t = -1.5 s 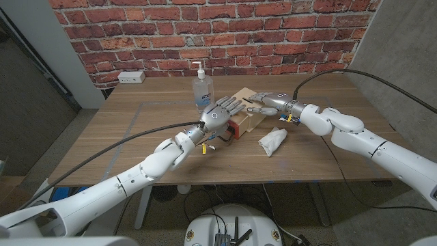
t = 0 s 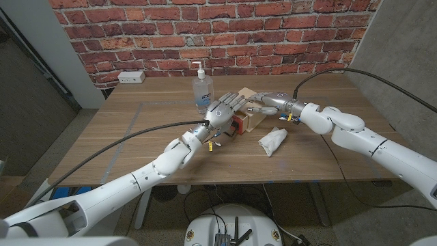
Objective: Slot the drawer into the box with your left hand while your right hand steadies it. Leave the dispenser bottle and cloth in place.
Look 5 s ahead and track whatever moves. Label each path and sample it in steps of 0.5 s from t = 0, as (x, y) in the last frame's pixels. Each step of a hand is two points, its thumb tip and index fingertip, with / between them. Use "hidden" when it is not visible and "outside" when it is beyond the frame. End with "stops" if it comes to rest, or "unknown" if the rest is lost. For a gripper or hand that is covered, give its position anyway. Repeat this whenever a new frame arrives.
left robot hand: (234, 121)/(247, 100) (235, 119)/(248, 99) (237, 118)/(250, 97) (239, 116)/(252, 95) (240, 115)/(253, 94) (241, 115)/(254, 94) (242, 115)/(255, 94) (242, 115)/(255, 94) (242, 115)/(255, 94) (241, 115)/(254, 95) (238, 117)/(250, 96)

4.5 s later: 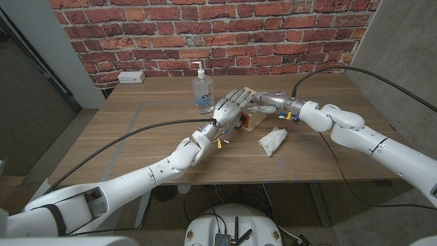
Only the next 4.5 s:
left robot hand: (241, 115)/(254, 95) (238, 117)/(250, 96) (237, 117)/(248, 94) (236, 116)/(244, 92) (234, 115)/(237, 92) (232, 115)/(232, 92) (229, 113)/(226, 90) (225, 111)/(220, 89) (217, 108)/(209, 89) (208, 106)/(197, 89)
right robot hand: (246, 108)/(248, 96) (244, 109)/(247, 96) (245, 107)/(247, 95) (246, 105)/(248, 93) (249, 100)/(252, 90) (254, 95)/(257, 85) (261, 91)/(264, 84) (267, 88)/(270, 82) (273, 87)/(274, 82) (278, 87)/(277, 83)

